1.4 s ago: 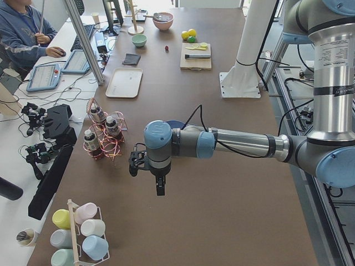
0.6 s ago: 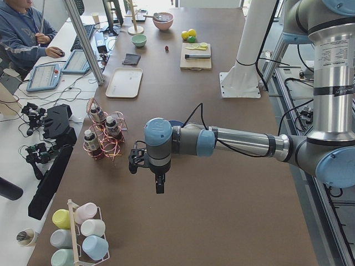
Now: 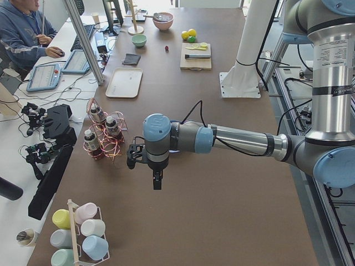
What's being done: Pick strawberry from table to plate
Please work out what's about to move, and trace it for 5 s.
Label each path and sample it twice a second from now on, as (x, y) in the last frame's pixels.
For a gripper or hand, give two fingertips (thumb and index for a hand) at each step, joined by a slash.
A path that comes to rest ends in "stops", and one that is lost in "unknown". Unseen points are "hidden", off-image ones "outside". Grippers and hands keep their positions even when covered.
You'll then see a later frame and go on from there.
blue plate: (172, 136) (172, 136) (172, 136) (172, 136) (172, 136) (172, 136) (172, 130) (170, 120) (169, 109) (168, 97) (167, 84)
robot's left gripper: (158, 187)/(159, 167) (149, 183)/(153, 163) (146, 171)/(152, 152) (149, 160)/(157, 144) (158, 157)/(164, 143) (166, 159)/(171, 145) (169, 156)/(172, 146) (167, 141)/(167, 140) (159, 120)/(159, 119) (159, 101)/(159, 100) (164, 92)/(164, 92)
robot's right gripper: (169, 4)/outside (168, 3)/outside (168, 3)/outside (166, 5)/(165, 0) (165, 14)/(164, 9) (165, 18)/(165, 12) stops

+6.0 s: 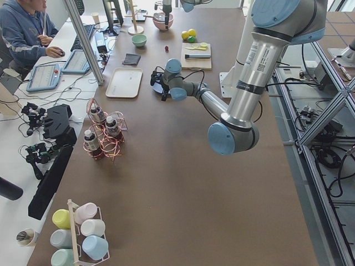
red strawberry: (166, 48) (166, 48) (166, 48) (166, 48) (166, 48) (166, 48) (163, 53) (161, 58) (162, 69) (164, 75) (167, 80)
robot's left gripper: (163, 100)/(165, 90) (153, 121)/(158, 109) (144, 141)/(151, 126) (144, 144)/(151, 129) (144, 145)/(151, 130) (144, 145)/(151, 130) (144, 147)/(151, 131) (146, 156)/(153, 139) (153, 169)/(158, 151) (155, 175)/(159, 156) (158, 177)/(161, 158)
robot's right gripper: (164, 28)/(165, 22) (164, 37)/(165, 31) (162, 44)/(162, 38) (162, 48)/(163, 42) (163, 49)/(164, 44) (164, 50)/(164, 47) (160, 52)/(161, 50) (159, 59)/(160, 57) (160, 69)/(161, 67) (165, 80)/(167, 77) (168, 84)/(169, 82)

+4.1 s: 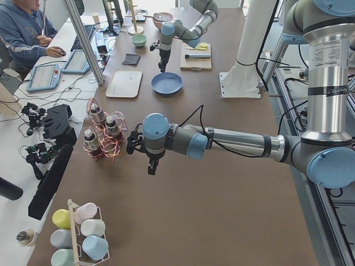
red strawberry: (163, 71) (165, 76) (167, 81) (169, 85) stops
robot's left gripper: (153, 170)/(158, 152) (156, 176)/(160, 157) (158, 178)/(162, 159) (162, 182)/(165, 163) (166, 185)/(168, 166) (165, 186)/(168, 166) (165, 185)/(167, 166) (166, 187)/(167, 168) (166, 190)/(167, 170) (165, 193)/(166, 174) (165, 195)/(166, 175)
robot's right gripper: (160, 72)/(162, 69) (166, 81)/(168, 79) (168, 84)/(169, 82) (161, 82)/(166, 75) (149, 63)/(154, 56) (150, 36)/(151, 30) (161, 14)/(160, 8) (173, 5)/outside (177, 4)/outside stops

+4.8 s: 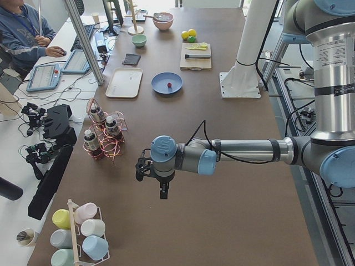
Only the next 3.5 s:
hand on the left: (40, 37)/(38, 39) outside outside outside outside outside outside (28, 25)/(22, 26)
hand on the right: (59, 49)/(65, 52) (64, 43)/(69, 43) (68, 37)/(74, 35) (72, 32)/(77, 28) (74, 32)/(79, 29) (63, 37)/(67, 35) (47, 42)/(51, 44) (31, 48)/(34, 52)

